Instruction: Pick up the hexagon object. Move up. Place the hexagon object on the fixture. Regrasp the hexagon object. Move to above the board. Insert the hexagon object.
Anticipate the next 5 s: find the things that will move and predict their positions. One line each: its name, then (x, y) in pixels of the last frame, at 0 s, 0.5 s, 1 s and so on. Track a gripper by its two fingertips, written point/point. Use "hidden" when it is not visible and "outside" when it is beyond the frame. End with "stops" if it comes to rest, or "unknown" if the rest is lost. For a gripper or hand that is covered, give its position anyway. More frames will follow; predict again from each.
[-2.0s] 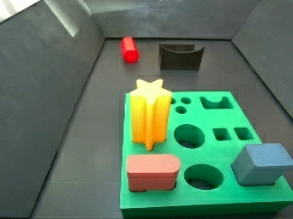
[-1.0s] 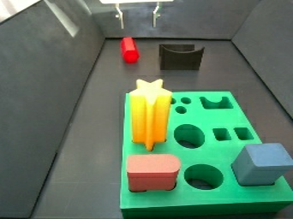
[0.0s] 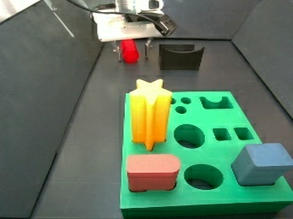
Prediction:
red hexagonal peg: (130, 50) (132, 50) (131, 50) (132, 44) (131, 29) (131, 11) (134, 1) (148, 1) (161, 0) hidden (182, 4)
gripper: (146, 56)/(123, 59) (140, 57)/(129, 59) (139, 58)/(129, 59) (140, 53)/(129, 55) (139, 38)/(128, 39) (139, 20)/(127, 21) outside/(128, 1) outside outside outside (193, 6)/(178, 7)

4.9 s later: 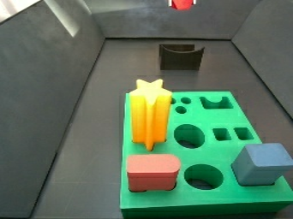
red hexagonal peg: (182, 3) (182, 7) (182, 11) (180, 40) (181, 44) stops
gripper: (190, 5)/(176, 7) (194, 6)/(180, 7) (193, 15)/(179, 15) (190, 41)/(177, 41) (190, 50)/(178, 49) (198, 50)/(170, 49) (203, 29)/(174, 29) (209, 6)/(177, 4) (211, 2)/outside (209, 2)/outside (207, 0)/outside

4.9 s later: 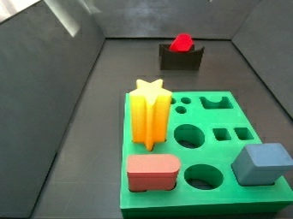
red hexagonal peg: (181, 47) (181, 47) (181, 47) (181, 47) (181, 47) (181, 47) (181, 47) (182, 39) (185, 21) (187, 6) hidden
gripper: (208, 1)/outside outside outside outside (197, 18)/(167, 17) (194, 37)/(167, 37) (193, 49)/(167, 49) (188, 49)/(172, 49) (191, 30)/(179, 30) (197, 6)/(184, 5) outside

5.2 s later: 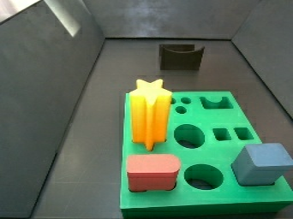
red hexagonal peg: hidden hidden hidden hidden hidden hidden (139, 16) (147, 39) (148, 54) (145, 73) (144, 82)
gripper: outside outside outside outside outside outside (154, 3)/(129, 0) (160, 38)/(138, 35) (160, 52)/(139, 49) (157, 71)/(137, 68) (155, 80)/(135, 78)

